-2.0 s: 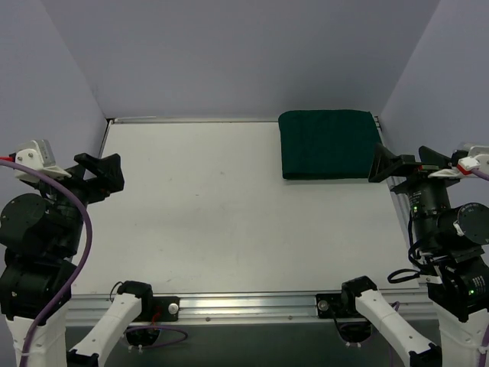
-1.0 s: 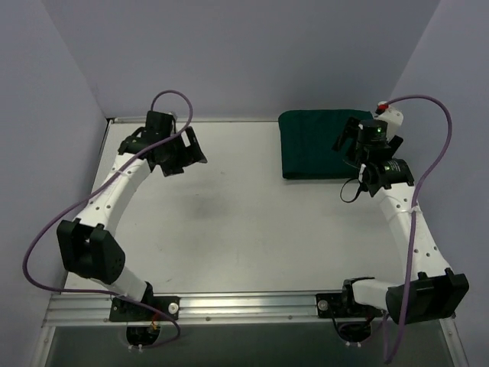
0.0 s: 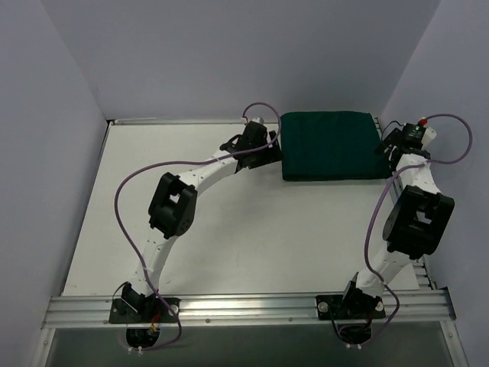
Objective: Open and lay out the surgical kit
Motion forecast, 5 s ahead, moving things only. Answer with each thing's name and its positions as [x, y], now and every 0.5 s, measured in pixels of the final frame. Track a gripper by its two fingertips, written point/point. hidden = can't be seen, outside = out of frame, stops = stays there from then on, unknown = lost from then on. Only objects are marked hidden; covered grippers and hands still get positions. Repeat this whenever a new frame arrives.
dark green surgical cloth: [332, 144] [332, 144] [332, 144] [332, 144] [331, 145] [320, 149] [300, 159] [286, 174] [274, 180] [269, 180] [265, 180]
left gripper: [274, 161]/[283, 157] [278, 163]/[287, 158] [282, 165]/[291, 159] [286, 165]/[293, 161] [287, 165]/[291, 161] [274, 167]/[278, 164] [250, 176]/[253, 173] [233, 191]/[236, 188] [224, 202]/[226, 199] [217, 202]/[220, 199] [213, 199]/[218, 195]
right gripper: [377, 151]/[387, 162] [375, 157]/[385, 166] [376, 159]/[385, 167] [380, 161]/[385, 167] [383, 163]/[385, 167] [373, 165]/[375, 169] [353, 176]/[355, 179] [339, 192]/[341, 195] [329, 193]/[331, 196] [323, 195]/[325, 198] [320, 192]/[324, 196]

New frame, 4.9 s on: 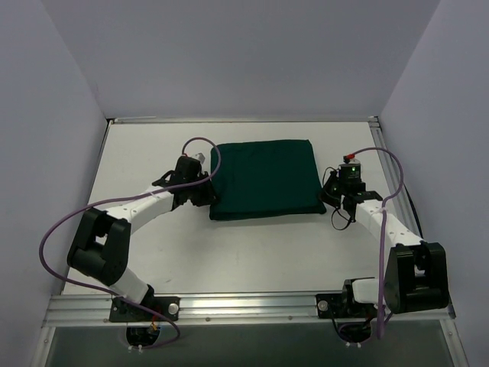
dark green surgical cloth: [265, 180] [265, 180] [264, 180] [264, 180] [264, 180] [264, 180] [264, 180] [264, 180] [259, 176] [236, 180] [223, 183]
left gripper: [214, 201]/[217, 198] [211, 192]/[220, 187] [230, 187]/[242, 180] [297, 194]/[291, 176] [317, 199]/[321, 177] [319, 203]/[328, 184] [319, 201]/[324, 194] [308, 176]/[311, 171] [232, 147]/[235, 144] [155, 155]/[158, 153] [118, 164]/[128, 163]
right gripper: [319, 195]/[322, 199] [321, 182]/[330, 188] [329, 171]/[344, 178] [353, 172]/[370, 183] [358, 178]/[376, 190] [356, 180]/[375, 190] [356, 180]/[374, 190] [358, 179]/[376, 190] [356, 180]/[373, 190] [337, 181]/[354, 188] [319, 187]/[338, 191]

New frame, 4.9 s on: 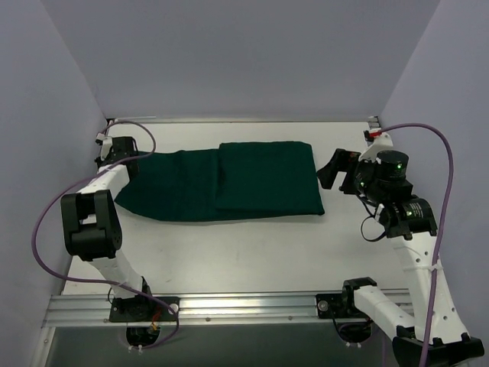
dark green surgical cloth: [224, 183] [219, 183] [217, 183] [217, 183] [217, 183] [217, 183] [217, 183] [218, 181] [246, 183] [255, 184] [261, 185]
left gripper: [125, 164]/[128, 162] [75, 161]/[122, 170] [112, 176]/[135, 168] [123, 201]/[145, 189] [126, 200]/[148, 190] [127, 200]/[148, 190] [128, 203]/[150, 192] [132, 208]/[154, 196] [136, 215]/[161, 202] [134, 217]/[164, 200] [133, 209]/[166, 189]
right gripper: [322, 187]/[342, 190] [294, 189]/[315, 193] [222, 180]/[233, 205] [199, 193]/[216, 215] [198, 197]/[212, 213] [203, 200]/[212, 210] [218, 193]/[222, 197] [285, 157]/[289, 159] [365, 151]/[369, 155] [361, 147]/[370, 161] [348, 152]/[364, 172]

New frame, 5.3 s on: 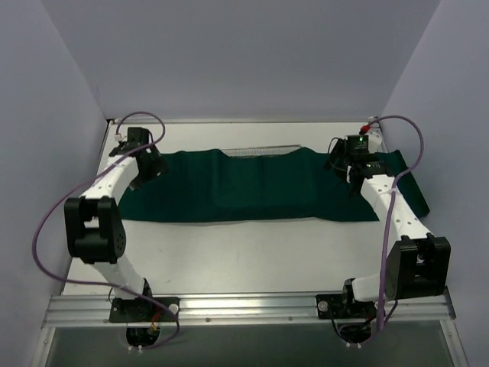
dark green surgical cloth: [261, 185] [261, 185] [259, 186] [255, 186] [251, 187] stops
left gripper: [134, 189]/[167, 170] [144, 185]/[168, 171] [153, 180]/[162, 175] [143, 181]/[151, 177] [130, 182]/[142, 175] [135, 169]/[157, 153] [159, 150]/[187, 129] [175, 156]/[201, 140] [182, 159]/[204, 146] [187, 158]/[200, 152] [190, 157]/[195, 155]
right gripper: [325, 167]/[348, 186] [322, 171]/[345, 190] [322, 171]/[345, 190] [320, 174]/[341, 191] [319, 169]/[339, 186] [320, 155]/[340, 176] [319, 157]/[339, 179] [314, 162]/[337, 182] [311, 164]/[336, 183] [311, 164]/[336, 183] [310, 158]/[333, 176]

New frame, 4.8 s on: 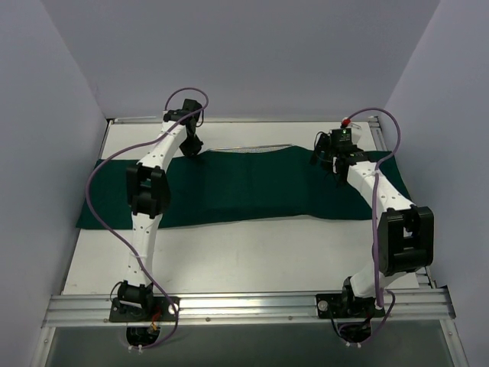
dark green surgical cloth: [251, 187] [251, 187] [251, 187] [251, 187] [250, 187] [250, 187] [250, 187] [248, 187] [248, 189] [249, 197] [251, 217]
left gripper: [190, 157]/[196, 155] [190, 158]/[195, 156] [188, 156]/[193, 154] [188, 157]/[193, 156] [188, 158]/[192, 157] [187, 158]/[192, 156] [186, 157]/[191, 155] [181, 155]/[185, 153] [178, 165]/[183, 163] [177, 219]/[183, 217] [178, 266]/[185, 263]
right gripper: [311, 163]/[335, 182] [308, 148]/[329, 165] [302, 140]/[322, 155] [298, 145]/[315, 156] [300, 149]/[313, 156] [306, 152]/[312, 155] [310, 150]/[314, 152] [313, 151]/[317, 153] [321, 157]/[324, 159] [335, 205]/[340, 209] [338, 253]/[353, 261]

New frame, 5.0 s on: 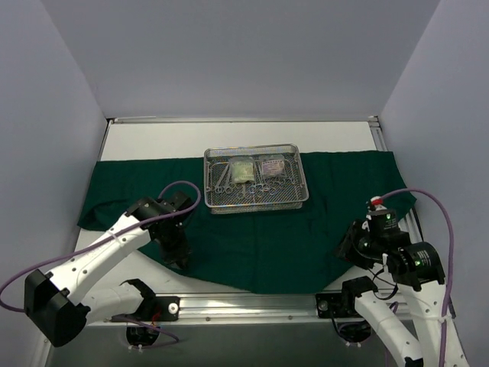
left gripper: [179, 267]/[184, 265] [162, 258]/[200, 244] [156, 203]/[186, 191] [163, 194]/[192, 183] [164, 194]/[193, 183] [162, 194]/[190, 182] [159, 194]/[187, 181] [151, 190]/[177, 179] [147, 191]/[170, 181] [147, 196]/[164, 187] [150, 198]/[161, 191]
right gripper: [338, 255]/[353, 262] [324, 233]/[355, 244] [322, 199]/[343, 211] [323, 191]/[339, 200] [333, 189]/[343, 195] [372, 188]/[379, 193] [403, 198]/[408, 203] [373, 184]/[387, 199] [349, 179]/[369, 199] [337, 186]/[360, 204] [336, 187]/[359, 205]

